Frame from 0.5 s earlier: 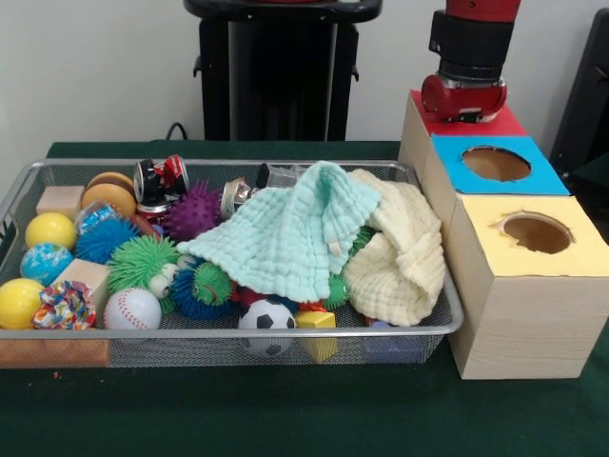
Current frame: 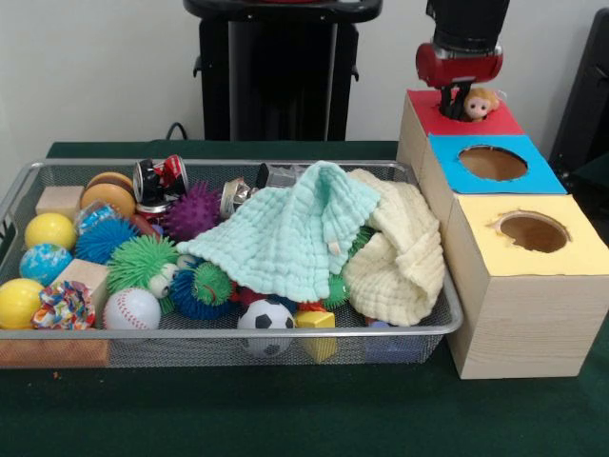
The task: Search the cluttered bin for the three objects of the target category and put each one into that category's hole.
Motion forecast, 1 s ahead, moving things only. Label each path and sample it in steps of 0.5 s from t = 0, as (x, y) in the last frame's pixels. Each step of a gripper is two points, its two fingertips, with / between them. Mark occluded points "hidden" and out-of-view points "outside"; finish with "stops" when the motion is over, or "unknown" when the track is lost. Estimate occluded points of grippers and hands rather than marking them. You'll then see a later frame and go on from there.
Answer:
gripper: (447, 122)/(447, 122) (452, 65)/(452, 65) (458, 51)/(458, 51)

